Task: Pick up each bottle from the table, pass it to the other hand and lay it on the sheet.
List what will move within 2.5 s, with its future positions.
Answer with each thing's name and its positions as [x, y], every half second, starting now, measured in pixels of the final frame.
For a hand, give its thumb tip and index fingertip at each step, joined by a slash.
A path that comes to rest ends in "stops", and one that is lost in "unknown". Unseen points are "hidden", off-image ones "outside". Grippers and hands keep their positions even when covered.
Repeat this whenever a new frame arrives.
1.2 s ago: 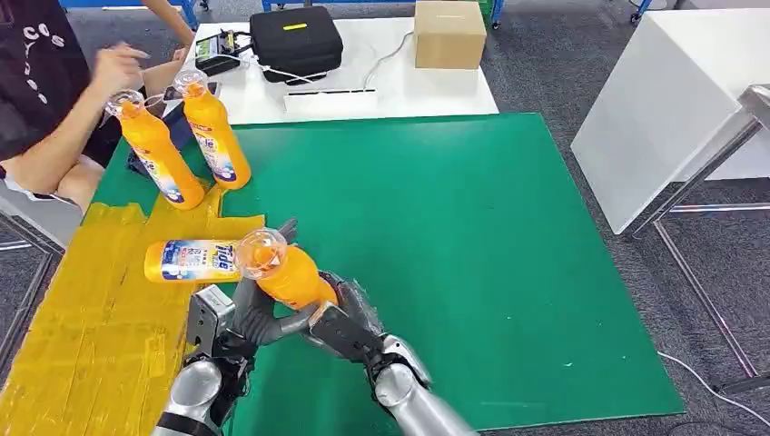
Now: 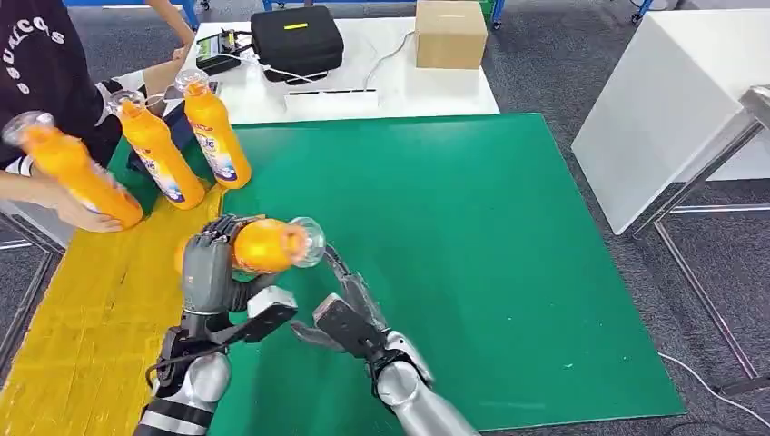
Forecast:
orange detergent bottle: [245, 248] [200, 266] [178, 268] [185, 258] stops
orange detergent bottle: [79, 176] [92, 171] [100, 169] stops
left robot hand: [280, 272]/[260, 218] [243, 281]/[226, 237] [220, 286]/[203, 240] [229, 288]/[211, 227] [252, 302]/[218, 223] [263, 316]/[202, 220]
right robot hand: [292, 324]/[326, 246] [391, 306]/[403, 231] [451, 296]/[450, 223] [453, 301]/[454, 227] [444, 306]/[461, 233] [431, 307]/[468, 236]
human hand on the left: [106, 207]/[122, 226] [141, 138]/[152, 138] [166, 99]/[175, 88] [170, 97]/[179, 87] [165, 94]/[173, 85] [162, 102]/[170, 94]

